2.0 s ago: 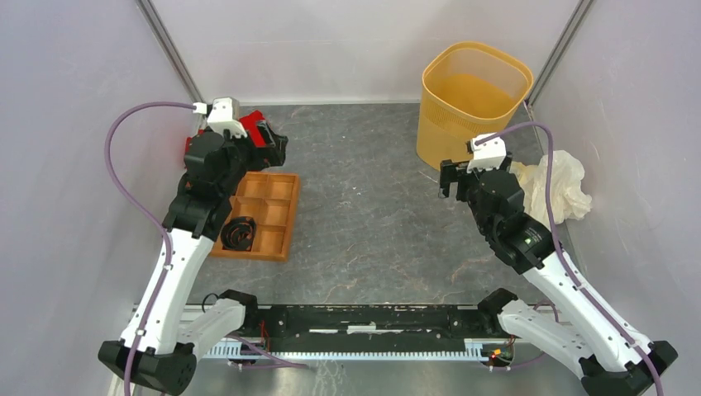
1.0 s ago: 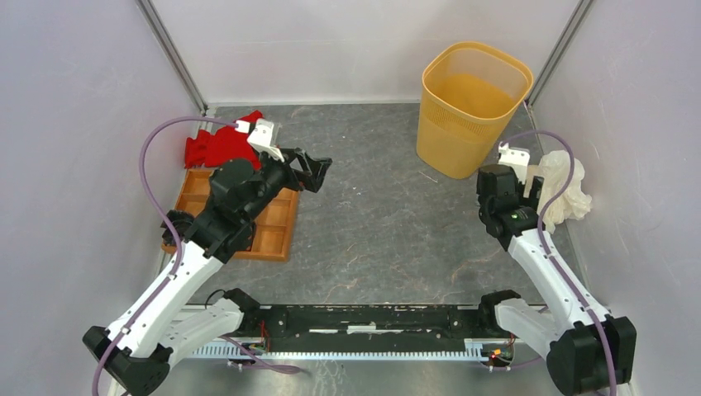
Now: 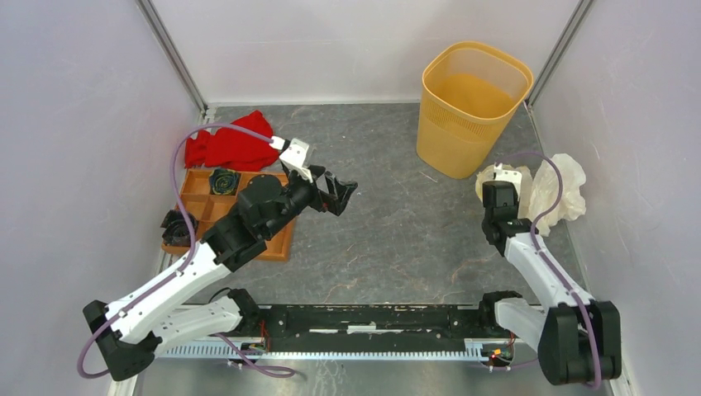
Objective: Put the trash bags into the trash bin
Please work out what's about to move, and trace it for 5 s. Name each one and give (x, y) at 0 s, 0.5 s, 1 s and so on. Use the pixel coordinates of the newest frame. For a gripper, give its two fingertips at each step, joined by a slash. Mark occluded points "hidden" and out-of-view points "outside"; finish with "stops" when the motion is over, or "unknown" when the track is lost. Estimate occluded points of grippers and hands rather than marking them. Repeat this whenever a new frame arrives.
translucent trash bag with yellow rim: (538, 191) (441, 228) (393, 230) (399, 230) (399, 231) (365, 168) (341, 182) (343, 200) (340, 194) (333, 153) (334, 113)
robot's left gripper: (326, 168)/(355, 182) (329, 175)/(358, 187) (312, 199)/(342, 202) (337, 224)/(363, 219) (353, 219)/(364, 213) (336, 159)/(336, 159) (339, 195)/(339, 195) (331, 197)/(331, 197) (327, 198)/(327, 198) (276, 131)/(276, 131) (269, 157)/(269, 157)
robot's right gripper: (504, 219)/(504, 219) (410, 232)/(410, 232) (401, 235)/(401, 235) (410, 253)/(410, 253) (410, 256)/(410, 256) (394, 222)/(397, 221) (385, 224)/(410, 213) (367, 221)/(388, 211) (360, 216)/(377, 209) (374, 136)/(374, 136) (408, 158)/(408, 158)

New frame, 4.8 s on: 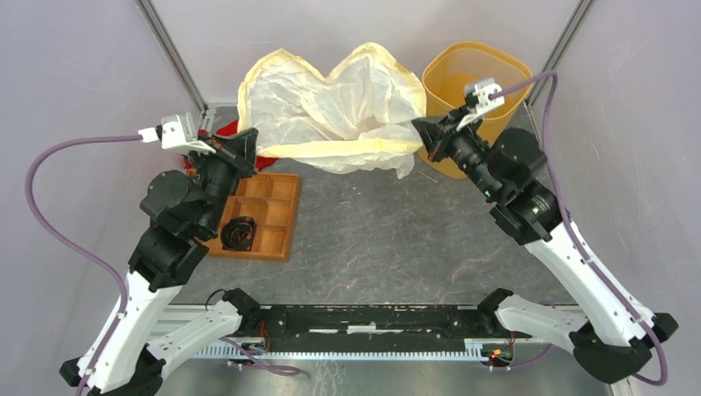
translucent trash bag with yellow rim: (332, 113) (338, 113) (299, 81) (314, 90) (335, 123) (354, 178) (361, 204) (371, 214) stops
robot's left gripper: (256, 128)/(256, 128) (294, 173)/(294, 173) (242, 123)/(242, 123) (298, 131)/(298, 131) (302, 177)/(302, 177) (285, 209)/(306, 205) (261, 202)/(289, 200) (330, 218)/(349, 234) (340, 216)/(344, 218) (336, 203)/(336, 203) (333, 207)/(333, 207)
robot's right gripper: (415, 117)/(415, 117) (390, 171)/(390, 171) (422, 113)/(422, 113) (378, 137)/(378, 137) (382, 185)/(382, 185) (392, 169)/(392, 169) (404, 187)/(404, 187) (404, 187)/(404, 187) (405, 185)/(405, 185) (404, 205)/(432, 191) (417, 232)/(422, 230)

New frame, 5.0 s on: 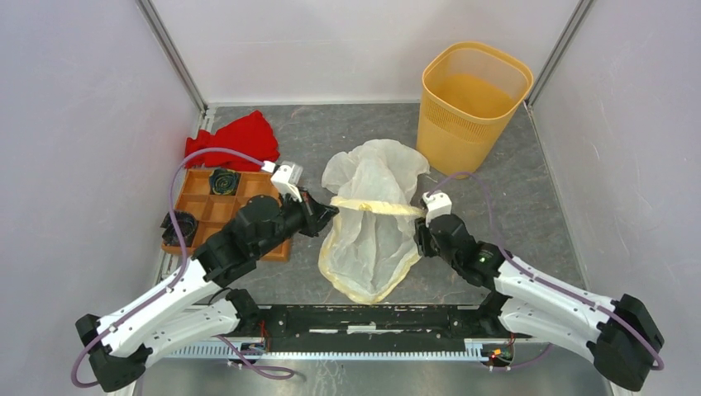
translucent trash bag with yellow rim: (372, 218) (357, 141) (367, 171) (356, 213) (362, 209) (368, 198) (372, 179) (372, 191) (373, 212) (377, 224) (347, 206)
robot's left gripper: (337, 207)/(337, 207) (309, 132)/(309, 132) (321, 223)/(321, 223) (342, 197)/(342, 197) (368, 182)/(368, 182) (375, 175)/(375, 175) (309, 163)/(336, 176) (349, 193)/(363, 227) (378, 188)/(388, 227) (386, 199)/(389, 208) (347, 168)/(347, 168)
robot's right gripper: (415, 236)/(425, 233) (398, 104)/(398, 104) (395, 229)/(395, 229) (380, 205)/(381, 205) (361, 215)/(377, 190) (364, 196)/(366, 194) (388, 150)/(388, 150) (368, 181)/(368, 181) (360, 204)/(360, 204) (362, 206)/(362, 204) (372, 173)/(392, 147)

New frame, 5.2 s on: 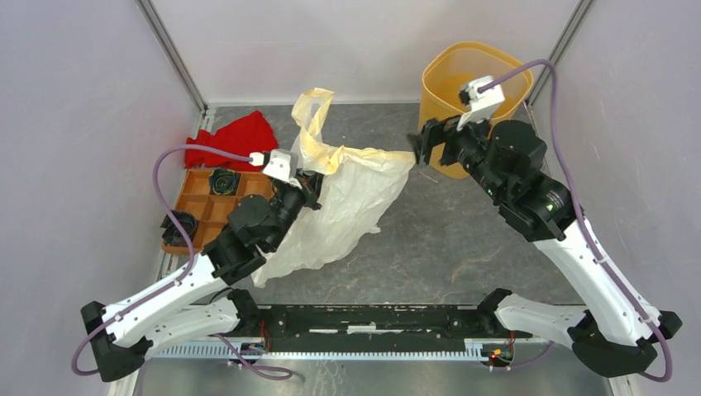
translucent trash bag with yellow rim: (331, 197) (312, 193) (317, 159) (334, 121) (407, 119) (384, 105) (394, 114) (364, 124) (365, 135) (354, 123) (351, 122)
yellow trash bin: (471, 108) (464, 111) (427, 125) (387, 168) (378, 174) (377, 180) (371, 187) (371, 188) (362, 190) stops
robot's left gripper: (325, 164)/(325, 164) (301, 166)/(301, 166) (301, 142)/(301, 142) (315, 84)/(315, 84) (400, 76)/(400, 76) (337, 37)/(337, 37) (361, 52)/(361, 52) (331, 89)/(331, 89) (345, 103)/(345, 103) (332, 105)/(332, 105) (331, 106)/(331, 106)
robot's right gripper: (411, 131)/(448, 118) (508, 87)/(546, 95) (499, 108)/(504, 109) (432, 145)/(432, 145) (427, 149)/(427, 149) (427, 149)/(427, 149) (425, 152)/(425, 152) (432, 155)/(432, 155) (421, 162)/(437, 156) (424, 153)/(442, 140) (370, 172)/(373, 169)

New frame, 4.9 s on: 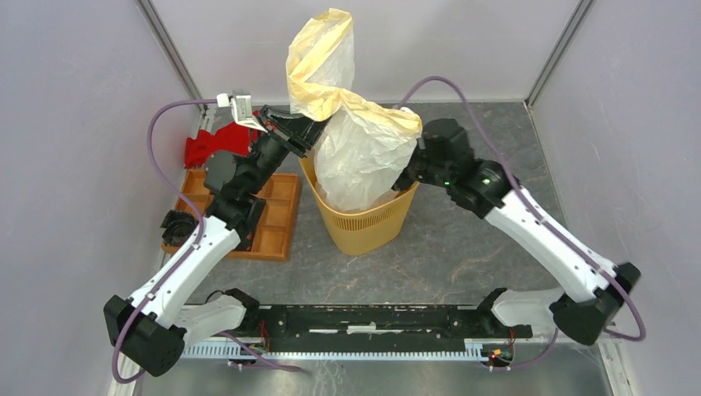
translucent trash bag with yellow rim: (352, 120) (350, 127) (360, 138) (373, 135) (368, 137) (370, 146) (371, 153) (377, 159) (382, 167) (396, 167) (404, 164)
yellow trash bin: (360, 186) (362, 186) (382, 187) (397, 177) (398, 177) (401, 177) (409, 183) (409, 183) (405, 183) stops
robot's left gripper: (332, 106)/(332, 106) (326, 118)/(326, 118) (343, 129)/(343, 129) (346, 121)/(359, 124) (322, 140)/(340, 143) (309, 137)/(325, 130) (323, 149)/(339, 142) (331, 159)/(343, 155) (341, 169)/(341, 169) (337, 180)/(337, 180) (336, 175)/(336, 175)
robot's right gripper: (375, 172)/(379, 168) (372, 175)/(389, 164) (389, 163)/(418, 151) (408, 150)/(443, 136) (421, 157)/(456, 137) (378, 201)/(389, 178) (367, 210)/(376, 191) (360, 162)/(385, 141) (390, 157)/(391, 157) (446, 184)/(448, 183) (482, 190)/(486, 190)

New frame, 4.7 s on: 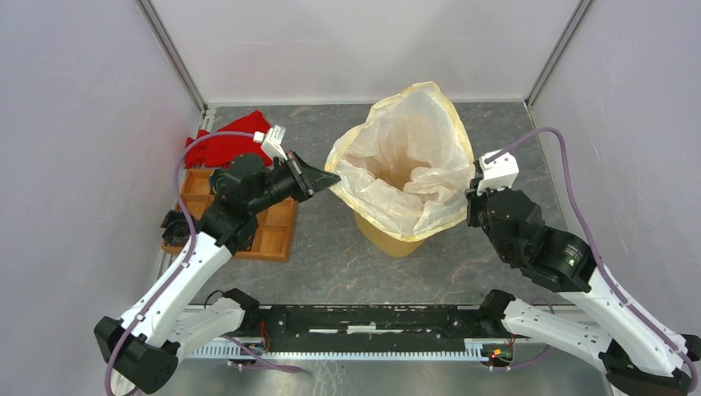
robot's left gripper: (339, 177)/(339, 177) (334, 174)/(334, 174) (305, 168)/(329, 168) (322, 138)/(349, 144) (333, 123)/(357, 129) (343, 131)/(370, 147) (351, 116)/(374, 128) (358, 108)/(358, 108) (359, 108)/(359, 108) (354, 120)/(354, 120) (341, 139)/(341, 139)
robot's right gripper: (467, 189)/(467, 189) (480, 189)/(484, 189) (462, 185)/(503, 175) (457, 127)/(498, 116) (466, 122)/(484, 118) (458, 125)/(471, 120) (463, 125)/(474, 122) (469, 122)/(470, 121) (463, 129)/(464, 129) (454, 135)/(458, 134) (449, 145)/(461, 144)

